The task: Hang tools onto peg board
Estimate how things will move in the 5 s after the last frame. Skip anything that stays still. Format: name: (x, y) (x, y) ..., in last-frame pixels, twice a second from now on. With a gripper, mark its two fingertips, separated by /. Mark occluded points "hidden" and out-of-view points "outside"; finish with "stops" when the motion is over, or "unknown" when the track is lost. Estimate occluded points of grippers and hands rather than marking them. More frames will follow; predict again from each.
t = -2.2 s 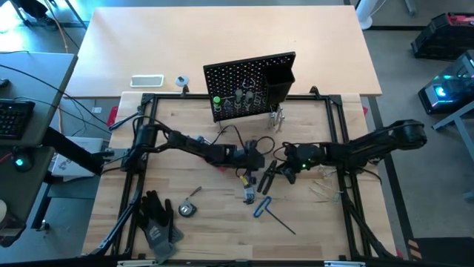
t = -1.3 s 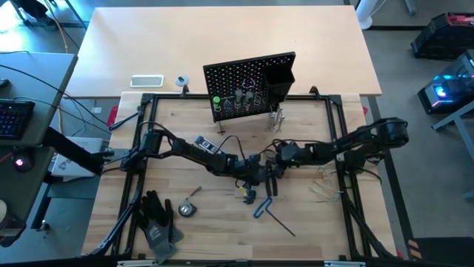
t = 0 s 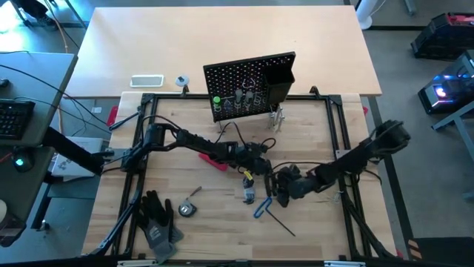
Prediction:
robot's left gripper: (269, 170)/(269, 170) (265, 173)/(265, 173) (264, 174)/(264, 174) (263, 175)/(263, 175) (265, 176)/(265, 176) (261, 164)/(261, 164) (258, 168)/(258, 168) (259, 171)/(259, 171) (260, 171)/(260, 171) (260, 172)/(260, 172) (260, 168)/(260, 168)
robot's right gripper: (270, 190)/(274, 182) (278, 184)/(281, 176) (284, 178)/(287, 172) (273, 188)/(275, 180) (269, 189)/(272, 180) (273, 188)/(276, 179) (277, 186)/(280, 176) (275, 190)/(280, 182) (275, 188)/(280, 180) (277, 184)/(279, 181) (278, 185)/(279, 183)

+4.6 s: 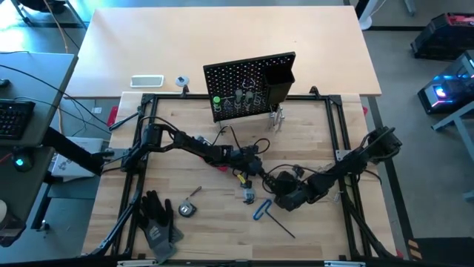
robot's left gripper: (261, 172)/(261, 172) (260, 166)/(260, 166) (254, 165)/(254, 165) (255, 182)/(255, 182) (257, 175)/(257, 175) (259, 163)/(259, 163) (262, 161)/(262, 161) (257, 162)/(257, 162) (253, 162)/(253, 163) (255, 170)/(254, 175) (255, 171)/(254, 179)
robot's right gripper: (277, 184)/(279, 182) (279, 184)/(279, 183) (279, 181)/(279, 181) (290, 183)/(290, 183) (277, 192)/(277, 192) (277, 186)/(277, 186) (277, 190)/(277, 190) (261, 190)/(261, 190) (266, 181)/(266, 181) (273, 165)/(273, 165) (271, 167)/(271, 167)

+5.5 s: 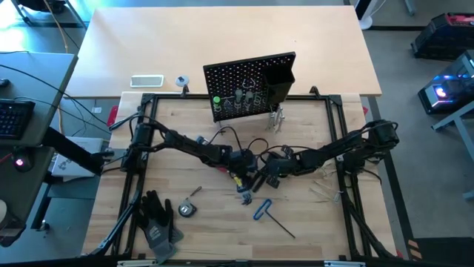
black pliers: (261, 177) (263, 177) (261, 173) (261, 171) (261, 170) (261, 169) (262, 168) (263, 171) (263, 171) (255, 157) (241, 139)
robot's left gripper: (253, 172)/(254, 181) (256, 174)/(257, 182) (248, 163)/(250, 171) (250, 157)/(250, 166) (248, 162)/(248, 171) (248, 163)/(247, 166) (249, 161)/(249, 163) (250, 162)/(250, 164) (250, 163)/(249, 165) (244, 152)/(244, 154) (225, 134)/(226, 137)
robot's right gripper: (270, 168)/(270, 168) (270, 167)/(270, 167) (271, 170)/(271, 170) (271, 173)/(271, 173) (270, 173)/(270, 173) (270, 173)/(270, 173) (272, 169)/(272, 169) (277, 170)/(277, 170) (277, 173)/(280, 166) (287, 165)/(290, 159) (290, 163)/(293, 157)

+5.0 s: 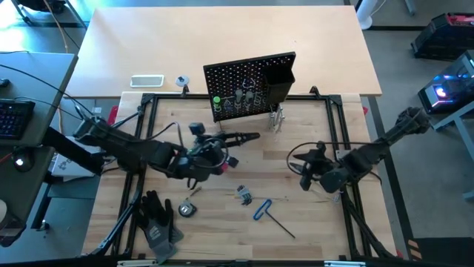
black pliers: (241, 139) (237, 141) (240, 157) (242, 174) (246, 183) (247, 188) (250, 182) (255, 172) (266, 156) (275, 142) (278, 145)
robot's left gripper: (225, 134)/(226, 137) (220, 135)/(221, 138) (222, 145)/(223, 148) (230, 161)/(229, 164) (237, 170)/(235, 172) (238, 173)/(237, 175) (239, 175)/(237, 177) (242, 162)/(241, 165) (255, 148)/(255, 151) (264, 139)/(265, 141) (266, 141)/(267, 143)
robot's right gripper: (290, 163)/(293, 157) (289, 166)/(292, 160) (288, 171)/(290, 164) (285, 177)/(286, 171) (276, 179)/(276, 173) (263, 179)/(263, 174) (257, 180)/(257, 174) (273, 174)/(273, 168) (289, 170)/(291, 164) (286, 168)/(287, 163) (288, 153)/(290, 147)

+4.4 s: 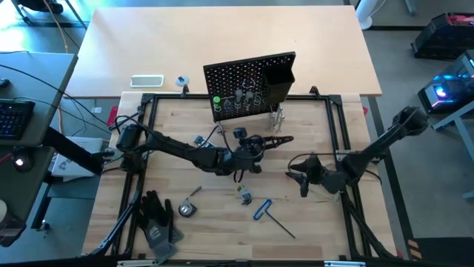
black pliers: (275, 142) (278, 144) (280, 148) (281, 151) (281, 156) (283, 161) (285, 156) (285, 148) (284, 139) (281, 138) (280, 137)
robot's left gripper: (262, 139)/(262, 141) (265, 140)/(266, 143) (266, 144)/(267, 147) (267, 145)/(267, 146) (268, 151)/(268, 152) (270, 161)/(268, 170) (271, 154)/(269, 162) (275, 151)/(274, 159) (276, 142)/(275, 150) (275, 139)/(276, 146) (275, 137)/(277, 144)
robot's right gripper: (285, 173)/(287, 167) (289, 153)/(291, 147) (286, 146)/(288, 140) (285, 143)/(285, 143) (284, 147)/(284, 147) (280, 158)/(280, 158) (281, 153)/(281, 153) (280, 144)/(280, 144) (276, 136)/(276, 136) stops

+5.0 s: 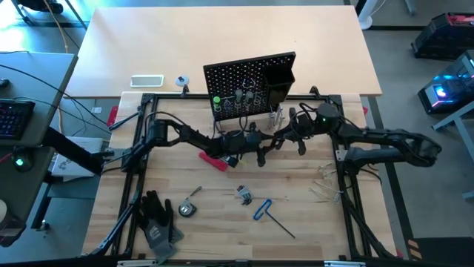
black pliers: (280, 137) (278, 134) (277, 132) (275, 129) (273, 126) (269, 119) (266, 113) stops
robot's left gripper: (275, 137)/(277, 144) (277, 142)/(277, 146) (276, 140)/(276, 141) (275, 129)/(275, 130) (273, 125)/(273, 126) (268, 117)/(268, 117) (268, 118)/(269, 119) (265, 115)/(268, 119) (264, 119)/(270, 126) (266, 129)/(272, 137) (269, 147)/(274, 156)
robot's right gripper: (274, 135)/(274, 135) (271, 136)/(271, 136) (274, 133)/(273, 131) (278, 126)/(278, 120) (278, 127)/(278, 121) (278, 126)/(278, 119) (278, 124)/(279, 118) (278, 125)/(279, 119) (282, 126)/(282, 119) (288, 130)/(288, 123) (288, 141)/(287, 134)

